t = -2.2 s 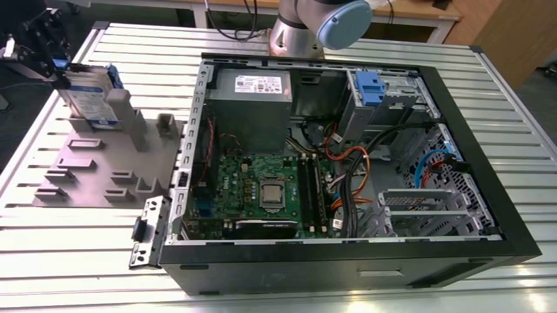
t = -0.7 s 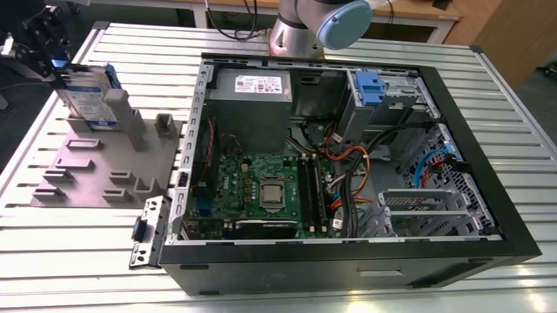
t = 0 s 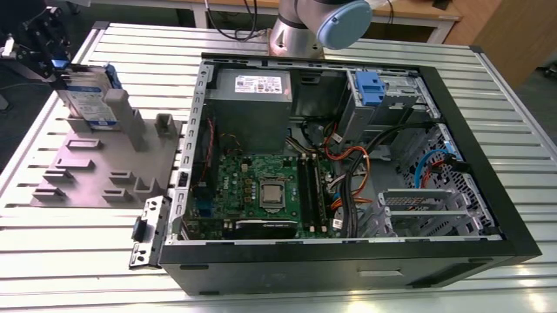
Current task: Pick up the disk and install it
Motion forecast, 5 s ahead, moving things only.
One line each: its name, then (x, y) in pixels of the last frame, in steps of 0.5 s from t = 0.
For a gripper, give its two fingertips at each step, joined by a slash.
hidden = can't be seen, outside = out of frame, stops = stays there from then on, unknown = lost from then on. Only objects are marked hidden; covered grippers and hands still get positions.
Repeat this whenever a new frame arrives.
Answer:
gripper: (71, 75)/(62, 88) (70, 76)/(63, 87) (70, 76)/(63, 87) (70, 76)/(63, 87) (69, 75)/(62, 85) (68, 73)/(61, 84) (66, 70)/(59, 80) stops

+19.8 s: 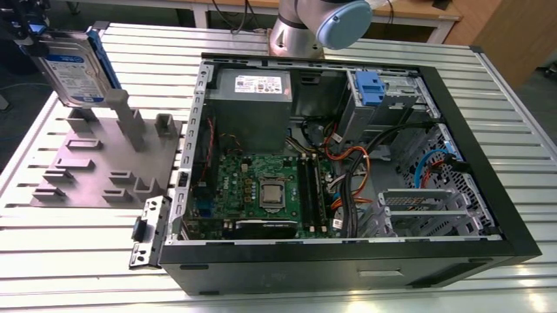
gripper: (51, 44)/(42, 54) (50, 43)/(42, 54) (50, 42)/(41, 53) (49, 41)/(40, 51) (48, 40)/(40, 50) (47, 39)/(39, 49) (47, 37)/(38, 48) stops

